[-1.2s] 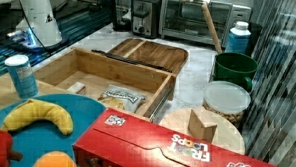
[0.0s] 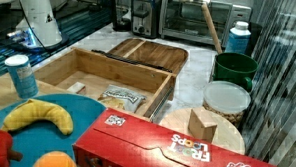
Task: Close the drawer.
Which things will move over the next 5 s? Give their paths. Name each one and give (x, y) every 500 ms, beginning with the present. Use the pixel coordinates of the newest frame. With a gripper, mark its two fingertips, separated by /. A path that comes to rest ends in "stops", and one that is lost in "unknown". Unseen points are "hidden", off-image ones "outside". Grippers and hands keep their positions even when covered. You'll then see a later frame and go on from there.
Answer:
wooden drawer with black handle: (107, 86) (107, 86) (107, 86) (107, 86) (107, 86) (103, 89) (96, 95) (88, 102) (81, 108) (74, 114) (68, 120)
robot gripper: outside outside outside outside (137, 58)/(138, 58) (121, 65)/(123, 65) (115, 72)/(118, 73) (112, 80)/(115, 81) (108, 87)/(111, 88) (103, 94)/(106, 95) (98, 100)/(101, 101)

